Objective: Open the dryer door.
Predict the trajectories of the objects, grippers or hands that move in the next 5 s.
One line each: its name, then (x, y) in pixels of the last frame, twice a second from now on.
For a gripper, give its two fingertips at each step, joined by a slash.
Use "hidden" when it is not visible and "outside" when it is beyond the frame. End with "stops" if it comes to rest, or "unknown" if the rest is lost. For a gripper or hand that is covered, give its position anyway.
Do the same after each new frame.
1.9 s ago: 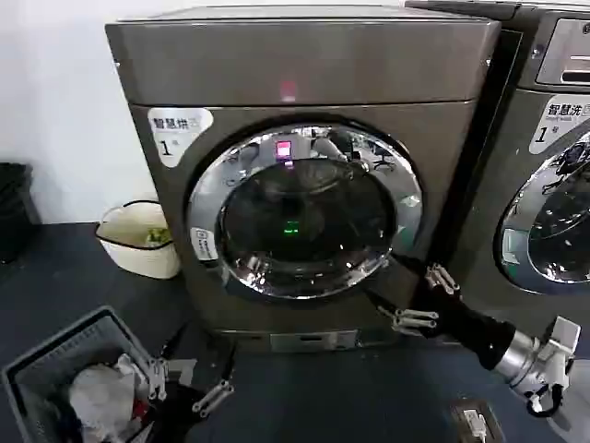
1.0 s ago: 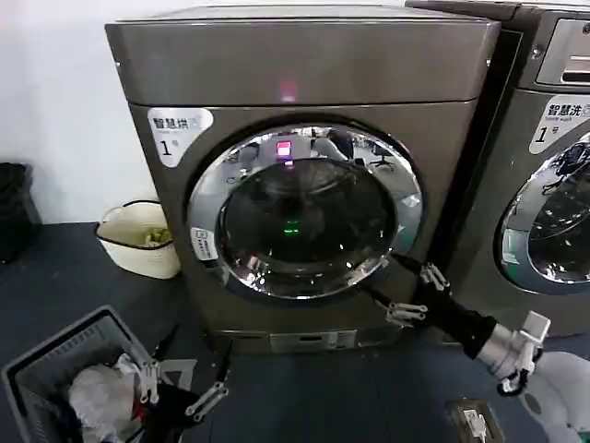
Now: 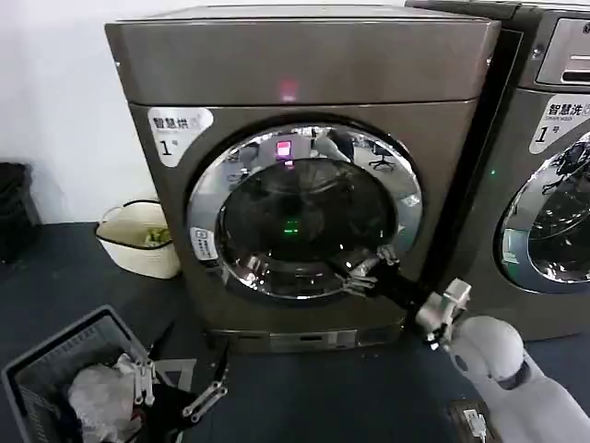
left gripper: (175, 320)/(228, 341) (174, 319)/(227, 341) (174, 320)/(228, 341) (174, 321)/(228, 343) (174, 321)/(228, 345) (174, 322)/(228, 346) (174, 321)/(227, 345) (174, 321)/(227, 345) (174, 322)/(226, 345) (169, 322)/(222, 343) (160, 320)/(213, 340)
right gripper: (325, 261)/(354, 236) (309, 258)/(336, 233) (282, 259)/(313, 231) (265, 259)/(297, 229) (249, 259)/(280, 228) (231, 260)/(265, 228) (215, 264)/(247, 228) (203, 267)/(233, 227) (197, 267)/(221, 229) (191, 271)/(211, 233) (188, 283)/(208, 240)

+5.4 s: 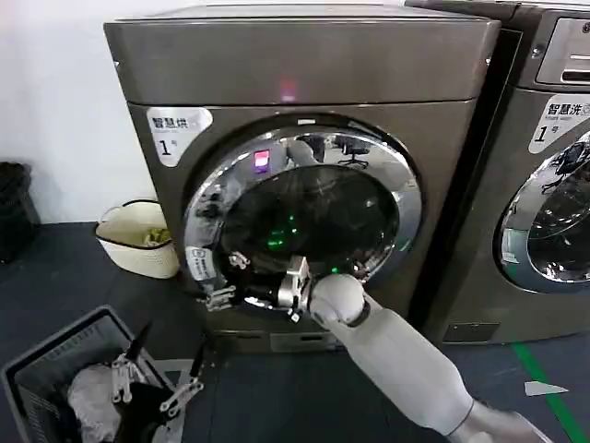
round chrome-rimmed dryer door: (302, 221) (302, 230) (305, 241) (312, 257) (324, 272) (337, 282) (350, 292) (380, 303) (437, 316) (480, 310) (514, 291)
left gripper: (152, 319)/(206, 337) (100, 312)/(155, 325) (80, 300)/(134, 313) (126, 285)/(171, 308) (184, 277)/(221, 314) (226, 275)/(263, 319) (269, 273)/(305, 324) (314, 271)/(347, 322) (362, 269)/(389, 310) (396, 263)/(420, 302) (420, 253)/(444, 297)
right gripper: (185, 292)/(205, 246) (193, 318)/(211, 269) (201, 354)/(220, 295) (221, 393)/(242, 322) (242, 409)/(262, 335) outside outside outside outside outside outside

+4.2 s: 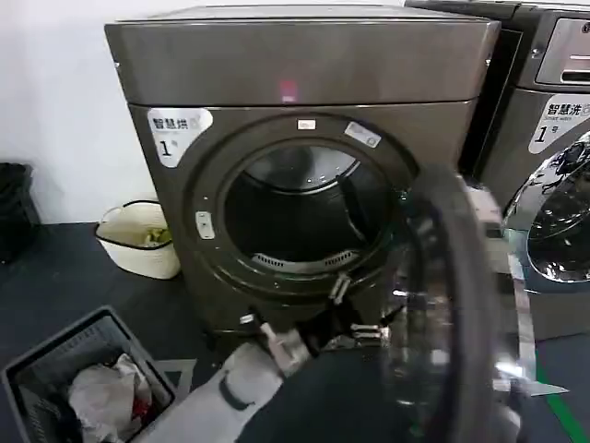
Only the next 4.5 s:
round chrome-rimmed dryer door: (459, 321) (494, 302) (528, 283) (529, 273) stops
left gripper: (382, 269)/(406, 305) (406, 259)/(430, 300) (430, 249)/(454, 294) (433, 245)/(461, 286) (404, 256)/(431, 295) (301, 278)/(325, 313) (175, 309)/(214, 320) (125, 344)/(148, 361) (110, 374)/(124, 393) (102, 383)/(113, 403)

